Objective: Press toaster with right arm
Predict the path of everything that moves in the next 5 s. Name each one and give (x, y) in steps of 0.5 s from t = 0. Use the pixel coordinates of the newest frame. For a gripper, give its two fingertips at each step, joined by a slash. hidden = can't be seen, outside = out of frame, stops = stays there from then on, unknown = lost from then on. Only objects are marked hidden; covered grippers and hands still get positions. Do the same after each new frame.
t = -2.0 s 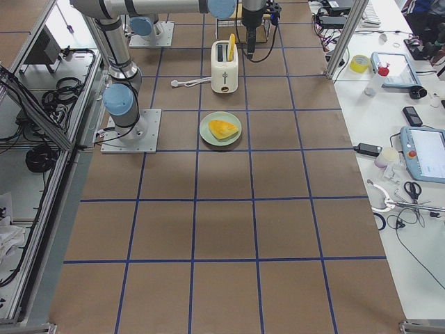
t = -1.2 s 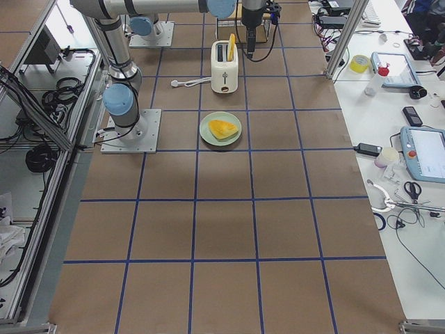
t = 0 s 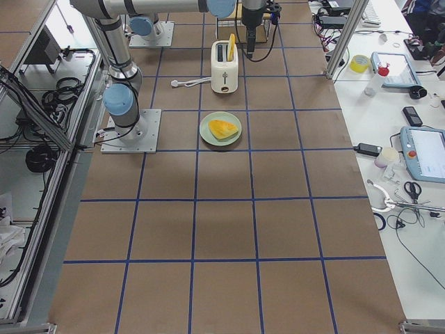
robot's right gripper: (250, 44)/(250, 58) (249, 45)/(249, 58) (250, 52)/(249, 56) (248, 55)/(248, 55) (242, 56)/(242, 56) (235, 58)/(235, 58) (231, 62)/(231, 62) (228, 65)/(228, 65) (226, 69)/(226, 69) (225, 74)/(225, 74) (225, 75)/(225, 75)

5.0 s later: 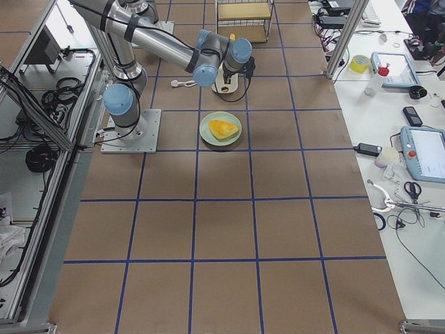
robot's right gripper: (225, 75)/(225, 75) (226, 76)/(226, 76) (225, 80)/(225, 80) (225, 80)/(225, 81) (224, 82)/(224, 82) (224, 82)/(224, 82) (224, 83)/(224, 83) (224, 83)/(224, 83) (225, 83)/(225, 83) (231, 79)/(231, 79) (237, 76)/(237, 76)

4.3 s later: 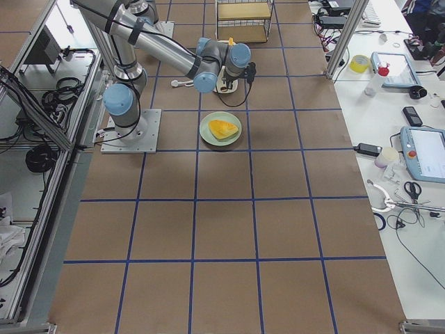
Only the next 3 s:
robot's right gripper: (228, 81)/(228, 81) (235, 77)/(235, 77) (241, 70)/(241, 70) (248, 56)/(248, 56) (248, 48)/(248, 48) (251, 42)/(251, 51) (252, 38)/(252, 52)

